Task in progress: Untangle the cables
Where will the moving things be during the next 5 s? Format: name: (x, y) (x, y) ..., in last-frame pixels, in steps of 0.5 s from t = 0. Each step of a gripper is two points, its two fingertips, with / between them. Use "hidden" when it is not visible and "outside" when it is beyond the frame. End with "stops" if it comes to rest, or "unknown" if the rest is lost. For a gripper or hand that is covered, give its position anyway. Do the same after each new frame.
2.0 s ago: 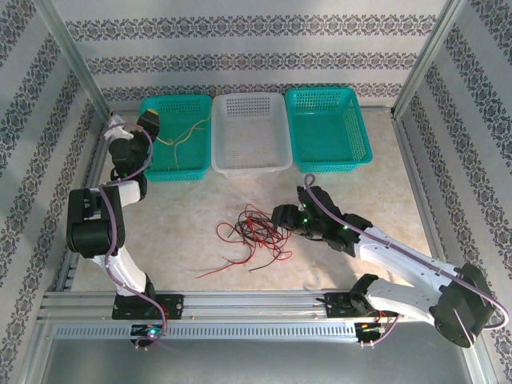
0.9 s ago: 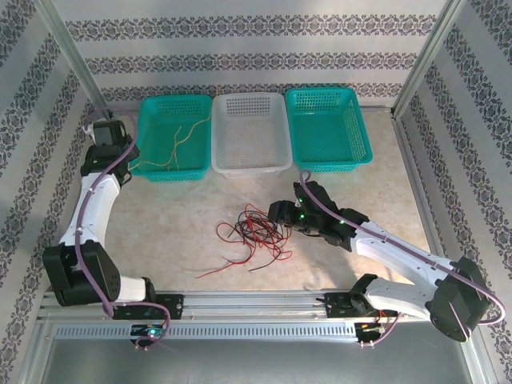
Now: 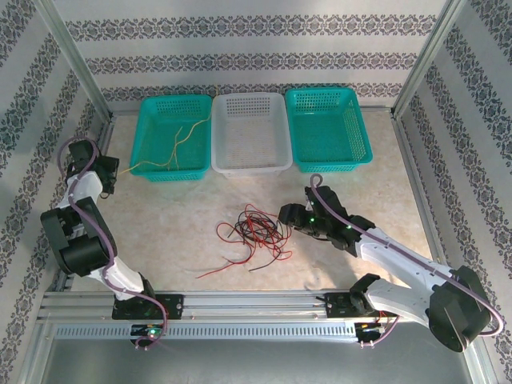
yellow cable: (158, 158) (158, 158) (169, 144) (179, 130) (178, 131) (166, 140) (162, 144) stops
black cable: (266, 236) (266, 236) (266, 236) (266, 236) (266, 236) (266, 236) (266, 235) (267, 226) (269, 197) (270, 180) (276, 180)
black cable: (251, 224) (251, 224) (251, 224) (251, 224) (251, 224) (251, 224) (252, 224) (253, 220) (248, 211) (243, 206) (245, 205)
red cable: (262, 227) (262, 227) (262, 227) (262, 227) (262, 227) (262, 227) (263, 227) (263, 221) (259, 211) (250, 229) (248, 235)
red cable: (270, 238) (270, 238) (270, 238) (270, 238) (270, 238) (270, 238) (271, 236) (270, 228) (265, 214) (257, 232) (255, 238)
black cable: (260, 230) (260, 230) (260, 230) (260, 230) (260, 230) (260, 230) (260, 229) (259, 223) (252, 213) (253, 228) (254, 234)
black cable: (257, 231) (257, 231) (257, 231) (257, 231) (257, 231) (257, 231) (257, 230) (255, 225) (250, 216) (259, 238) (262, 245)
red cable: (238, 242) (238, 242) (238, 242) (238, 242) (238, 242) (238, 242) (238, 242) (239, 241) (246, 237) stops
robot's left gripper: (110, 183)/(113, 165) (109, 162)/(109, 162) (115, 120)/(115, 120) (143, 121)/(143, 121) (150, 141)/(158, 116) (168, 143)/(184, 130) (224, 207)/(236, 205) (236, 218)/(254, 216) (235, 217)/(250, 214) (220, 199)/(243, 197) (229, 171)/(251, 177)
robot's right gripper: (280, 214)/(291, 219) (279, 214)/(289, 219) (278, 219)/(288, 224) (279, 218)/(289, 223) (281, 218)/(290, 223) (280, 220)/(291, 225) (276, 224)/(285, 226) (276, 210)/(276, 210) (279, 181)/(280, 181) (285, 172)/(286, 172) (290, 173)/(291, 173)

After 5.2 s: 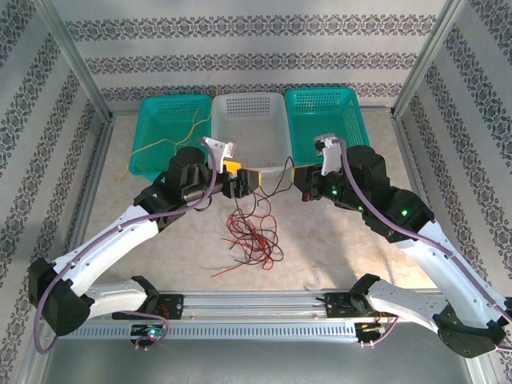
black cable: (278, 181) (299, 163) (319, 145) (334, 135) (330, 150) stops
black cable: (247, 206) (245, 207) (243, 208) (242, 207) (247, 196) (252, 186) (265, 171) (276, 156) (274, 144) (274, 138) (296, 121)
robot's left gripper: (241, 166)/(260, 174) (235, 170)/(251, 175) (238, 178)/(242, 179) (237, 177)/(238, 177) (246, 163)/(247, 163) (253, 168)/(253, 167) (250, 170)/(257, 168) (243, 181)/(257, 181) (252, 185)/(261, 184) (256, 185)/(262, 183) (243, 188)/(250, 187)
robot's right gripper: (292, 171)/(293, 171) (322, 150)/(323, 150) (356, 109)/(356, 109) (334, 95)/(348, 103) (266, 186)/(282, 180) (248, 195)/(261, 192) (266, 182)/(266, 182) (283, 157)/(283, 157) (287, 141)/(287, 141) (286, 133)/(287, 133) (301, 112)/(302, 112)

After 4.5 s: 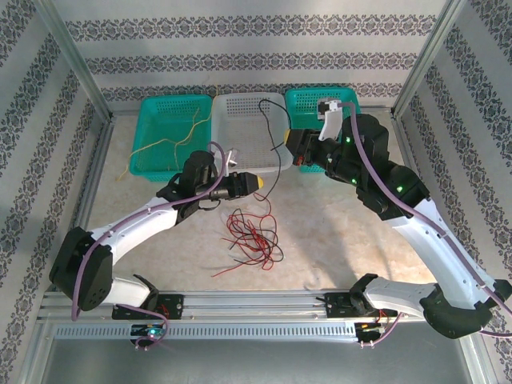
black cable: (274, 138) (296, 121) (329, 108) (321, 129) (318, 134) stops
red cable: (248, 235) (248, 235) (248, 235) (248, 235) (248, 235) (248, 235) (251, 235) (257, 218) (262, 199) (260, 189) (256, 188)
robot's left gripper: (256, 185)/(262, 183) (243, 188)/(249, 187) (227, 192)/(238, 190) (222, 198)/(233, 196) (229, 202)/(238, 199) (232, 202)/(240, 199) (233, 201)/(242, 198) (235, 207)/(243, 204) (231, 186)/(241, 184) (235, 152)/(250, 159) (258, 162)/(264, 169)
robot's right gripper: (286, 133)/(287, 133) (302, 111)/(302, 111) (342, 80)/(343, 80) (327, 94)/(338, 100) (278, 202)/(292, 201) (257, 234)/(270, 234) (260, 233)/(260, 233) (264, 199)/(264, 199) (276, 176)/(277, 176) (276, 173)/(276, 172) (272, 174)/(272, 174)

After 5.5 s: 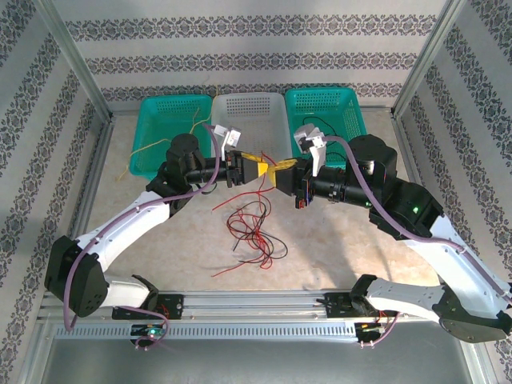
red cable: (253, 187) (255, 182) (258, 177) (242, 172) (249, 135) (251, 118) (248, 127) stops
red cable: (255, 237) (255, 237) (255, 237) (255, 237) (255, 237) (255, 237) (255, 237) (255, 237) (256, 235) (260, 221) (266, 193)
black cable: (254, 227) (256, 227) (257, 226) (257, 226) (257, 226) (257, 226) (257, 226) (257, 226) (257, 226) (258, 224) (260, 215)
black cable: (261, 239) (261, 239) (261, 239) (261, 239) (261, 239) (261, 239) (261, 239) (261, 239) (261, 239) (260, 235) (256, 224)
robot's left gripper: (265, 163)/(267, 166) (261, 154)/(261, 154) (254, 149)/(254, 149) (239, 145)/(239, 145) (231, 124)/(231, 124) (235, 100)/(245, 98) (212, 130)/(234, 127) (188, 156)/(211, 152) (196, 167)/(216, 164) (212, 166)/(226, 166) (234, 164)/(246, 172)
robot's right gripper: (268, 171)/(268, 171) (273, 171)/(273, 171) (293, 180)/(304, 177) (296, 184)/(315, 185) (283, 197)/(298, 202) (281, 206)/(296, 211) (264, 213)/(279, 214) (240, 218)/(256, 217) (241, 216)/(247, 215) (248, 194)/(248, 194) (271, 172)/(271, 172)

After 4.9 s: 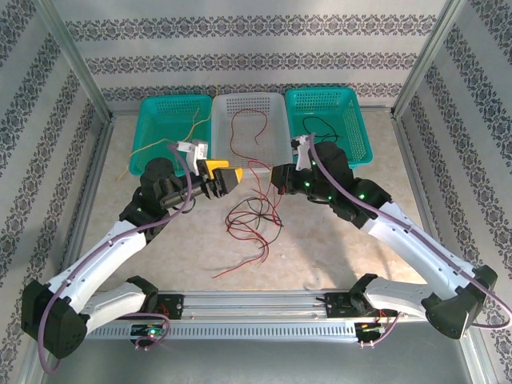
red cable: (267, 194) (263, 187) (261, 186) (263, 181) (265, 176) (268, 173) (271, 170) (264, 182) (223, 165) (265, 155) (264, 113)
black cable: (260, 215) (260, 213) (259, 211) (260, 210) (260, 208) (267, 201) (280, 190) (310, 202) (287, 220) stops
robot's left gripper: (229, 164)/(241, 170) (244, 166)/(254, 173) (251, 166)/(255, 169) (253, 157)/(253, 157) (255, 156)/(255, 156) (255, 160)/(255, 160) (225, 155)/(225, 155) (203, 165)/(203, 165) (204, 144)/(204, 144) (222, 120)/(222, 120) (224, 83)/(224, 83)
robot's right gripper: (270, 173)/(270, 173) (273, 169)/(273, 169) (269, 170)/(270, 170) (274, 177)/(288, 180) (273, 189)/(285, 193) (275, 185)/(279, 187) (316, 185)/(316, 185) (316, 196)/(316, 196) (307, 199)/(318, 204) (296, 198)/(309, 202) (288, 190)/(301, 193)

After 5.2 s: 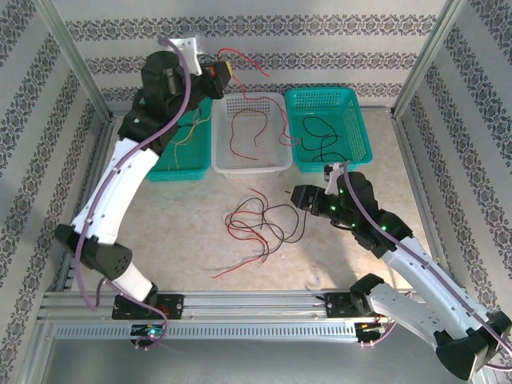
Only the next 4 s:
red cable: (263, 97) (258, 92) (263, 110) (260, 132) (255, 141) (250, 147) stops
robot's left gripper: (227, 66)/(227, 66) (240, 62)/(240, 62) (241, 89)/(241, 89) (241, 122)/(245, 122) (223, 127)/(247, 132) (217, 142)/(240, 145) (230, 182)/(241, 182) (232, 187)/(242, 186) (233, 188)/(244, 187)
robot's right gripper: (292, 191)/(305, 195) (297, 197)/(310, 200) (300, 199)/(313, 203) (299, 198)/(312, 201) (301, 197)/(315, 201) (299, 201)/(312, 205) (304, 210)/(316, 213) (303, 210)/(306, 211) (302, 211)/(311, 213)

